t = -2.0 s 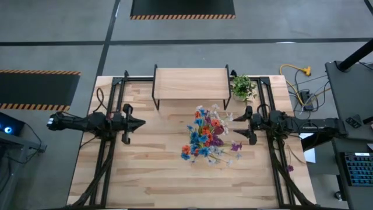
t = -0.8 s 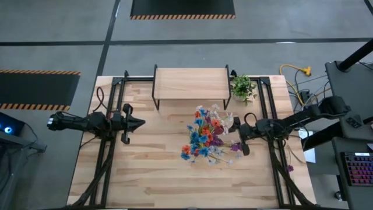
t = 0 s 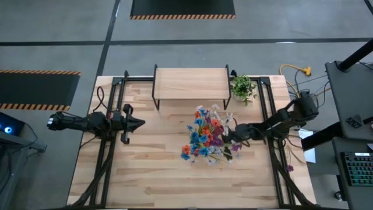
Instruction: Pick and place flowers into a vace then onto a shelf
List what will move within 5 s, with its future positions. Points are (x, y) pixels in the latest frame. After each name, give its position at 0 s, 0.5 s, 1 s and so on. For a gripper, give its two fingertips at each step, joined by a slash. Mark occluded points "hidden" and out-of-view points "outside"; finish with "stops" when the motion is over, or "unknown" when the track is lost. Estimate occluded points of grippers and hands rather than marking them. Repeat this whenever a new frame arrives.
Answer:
glass vase with colorful flowers: (207, 136) (207, 136) (206, 135) (206, 135) (206, 133) (205, 129) (209, 108) (214, 78) (216, 63) (215, 59) (215, 58)
robot's right gripper: (209, 152)/(206, 138) (202, 155)/(198, 141) (196, 156)/(193, 142) (195, 155)/(192, 143) (194, 151)/(193, 145) (194, 148)/(192, 142) (192, 128)/(192, 121) (199, 92)/(201, 86) (202, 77)/(205, 72) (201, 77)/(204, 72) (201, 77)/(207, 69)

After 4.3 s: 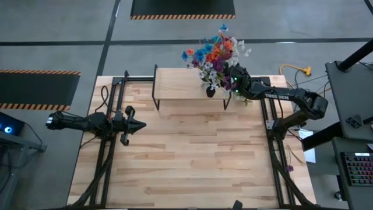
robot's right gripper: (201, 76)/(204, 72) (200, 77)/(205, 70) (205, 81)/(210, 71) (208, 83)/(213, 72) (216, 84)/(222, 73) (227, 106)/(228, 96) (235, 115)/(235, 106) (236, 121)/(237, 113) (236, 122)/(236, 120) stops

